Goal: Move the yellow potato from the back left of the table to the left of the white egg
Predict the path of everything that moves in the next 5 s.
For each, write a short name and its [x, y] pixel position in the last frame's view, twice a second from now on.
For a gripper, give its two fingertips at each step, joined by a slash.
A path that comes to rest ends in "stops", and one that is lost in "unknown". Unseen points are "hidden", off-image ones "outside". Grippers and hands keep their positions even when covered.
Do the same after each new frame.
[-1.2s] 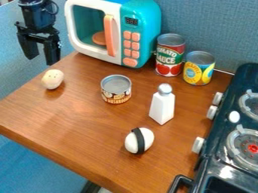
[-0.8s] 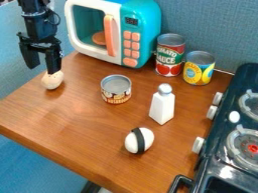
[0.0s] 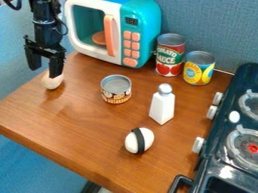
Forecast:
yellow potato: [52, 79] [52, 79] [51, 79] [51, 80] [44, 75] [47, 106] [62, 126] [71, 129] [79, 131] [82, 134] [83, 136]
black robot gripper: [35, 69]/[56, 76] [39, 73]/[58, 81] [42, 77]/[61, 85] [44, 77]/[58, 84] [38, 74]/[52, 81] [41, 103]/[53, 113] [57, 121]/[68, 133] [64, 124]/[77, 136] [71, 127]/[87, 140] [47, 101]/[66, 109] [35, 79]/[55, 85]

